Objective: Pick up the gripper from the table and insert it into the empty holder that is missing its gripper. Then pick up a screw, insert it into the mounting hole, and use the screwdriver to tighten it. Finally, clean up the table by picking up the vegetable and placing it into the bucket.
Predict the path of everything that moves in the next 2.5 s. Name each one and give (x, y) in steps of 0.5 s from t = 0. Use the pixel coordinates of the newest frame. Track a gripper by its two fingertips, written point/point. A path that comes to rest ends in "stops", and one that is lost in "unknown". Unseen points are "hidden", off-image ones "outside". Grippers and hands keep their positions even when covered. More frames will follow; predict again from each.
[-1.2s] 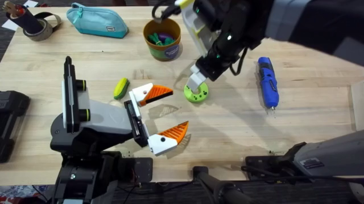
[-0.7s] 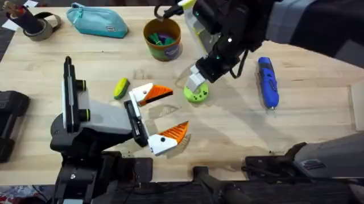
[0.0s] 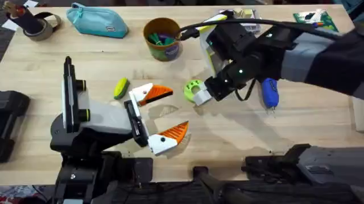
robot's right gripper: (200, 99)/(218, 88) (200, 98)/(213, 90) (203, 96)/(210, 91) (204, 95)/(208, 92) stops

